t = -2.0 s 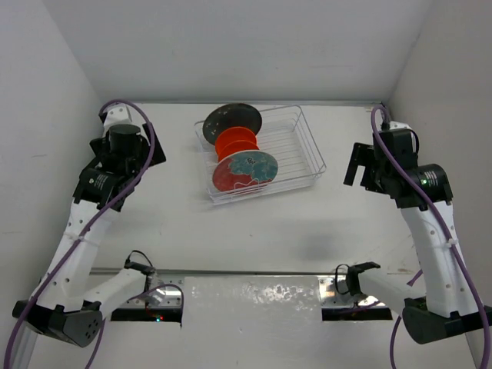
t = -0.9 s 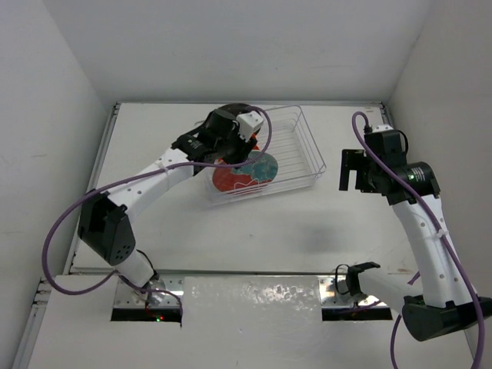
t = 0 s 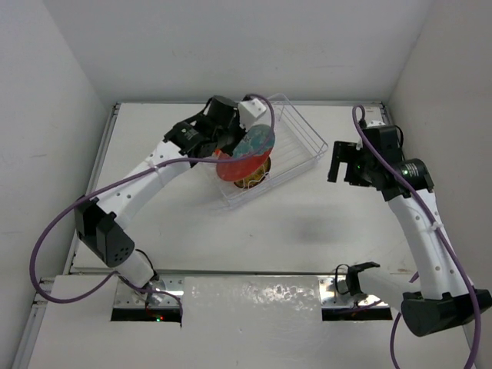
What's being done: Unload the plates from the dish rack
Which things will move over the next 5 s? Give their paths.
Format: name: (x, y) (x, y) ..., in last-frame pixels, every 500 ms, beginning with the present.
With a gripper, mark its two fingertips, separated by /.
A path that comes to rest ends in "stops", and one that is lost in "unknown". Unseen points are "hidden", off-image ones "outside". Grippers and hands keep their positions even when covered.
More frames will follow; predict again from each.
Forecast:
red and teal floral plate: (245, 153) (268, 135) (266, 134) (281, 136) (348, 155) (360, 191) (354, 192) stops
dark teal plate: (227, 128) (227, 128) (227, 128) (227, 128) (227, 128) (227, 128) (227, 128) (221, 118) (213, 103) (216, 84) (290, 122)
robot's left gripper: (234, 138)/(236, 139) (244, 124)/(246, 124) (242, 128)/(243, 128) (248, 115)/(257, 112) (213, 101)/(238, 98) (205, 122)/(231, 123) (203, 114)/(227, 117) (214, 116)/(220, 118) (209, 115)/(212, 117) (195, 73)/(197, 74) (262, 111)/(263, 111)
robot's right gripper: (331, 174)/(363, 178) (302, 130)/(321, 131) (298, 123)/(305, 127) (301, 130)/(301, 131) (385, 168)/(385, 169) (373, 200)/(374, 201) (351, 207)/(368, 231) (346, 220)/(370, 238) (344, 218)/(369, 235) (326, 156)/(346, 169) (311, 105)/(321, 110)

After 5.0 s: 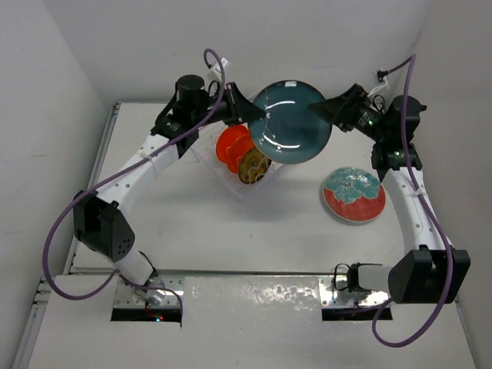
dark teal plate: (290, 121) (296, 131) (346, 173) (355, 190) (352, 193) stops
yellow patterned plate: (255, 164) (255, 164) (255, 164) (255, 164) (255, 164) (255, 164) (255, 164) (255, 162) (258, 149) (276, 134) (285, 179)
robot's left gripper: (262, 111)/(263, 111) (253, 94)/(271, 86) (209, 111)/(237, 107) (210, 125)/(238, 126) (211, 131)/(238, 135) (219, 140)/(245, 147) (220, 142)/(246, 149) (245, 152)/(253, 156) (242, 144)/(243, 145) (267, 132)/(268, 132) (248, 135)/(272, 135)
robot's right gripper: (311, 105)/(321, 110) (323, 123)/(324, 123) (381, 184)/(381, 185) (370, 186)/(378, 200) (356, 196)/(371, 219) (347, 196)/(366, 216) (358, 186)/(383, 205) (351, 183)/(379, 197) (341, 178)/(369, 191) (301, 139)/(315, 147) (305, 164)/(305, 164)

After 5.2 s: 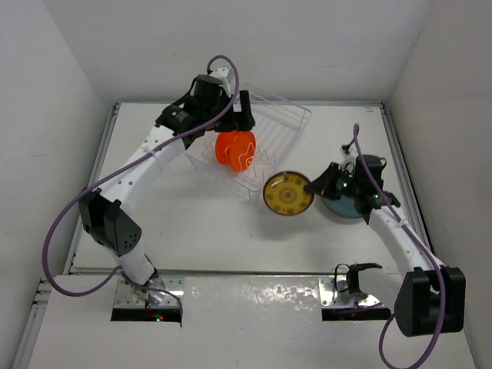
yellow patterned plate: (288, 193) (283, 231) (282, 232) (282, 232) (282, 232) (282, 232) (282, 232) (282, 232) hidden hidden hidden
orange plate: (242, 151) (242, 151) (241, 146) (257, 144) (285, 148) (288, 175) (288, 221) (284, 231) stops
orange plate: (228, 145) (228, 145) (229, 144) (230, 144) (230, 144) (230, 144) (230, 144) (230, 144) (227, 130) (248, 119) (271, 146)
robot's left gripper: (226, 123)/(254, 123) (222, 135)/(236, 137) (233, 145)/(234, 146) (232, 120)/(233, 121) (268, 144)/(269, 144) (233, 113)/(259, 110) (204, 125)/(225, 126) (212, 136)/(223, 137) (216, 136)/(218, 137) (231, 99)/(233, 100) (251, 131)/(256, 130)
robot's right gripper: (305, 187)/(305, 187) (286, 222)/(303, 225) (289, 203)/(312, 206) (279, 175)/(301, 177) (289, 137)/(299, 138) (299, 159)/(300, 160) (296, 211)/(300, 212) (294, 211)/(317, 209) (299, 197)/(323, 197) (279, 141)/(299, 142) (286, 137)/(286, 137)

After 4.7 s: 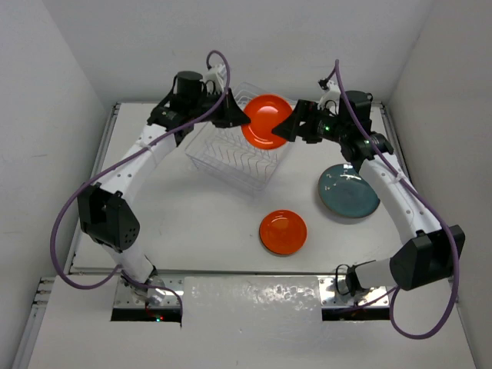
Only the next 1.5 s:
orange plate: (268, 121) (272, 160) (281, 217) (283, 229)
robot's left gripper: (248, 120)/(249, 120) (245, 130)/(262, 128) (185, 123)/(214, 117) (172, 134)/(202, 130)
robot's right gripper: (274, 130)/(293, 130) (286, 148)/(287, 148) (297, 215)/(297, 215) (302, 214)/(327, 213)

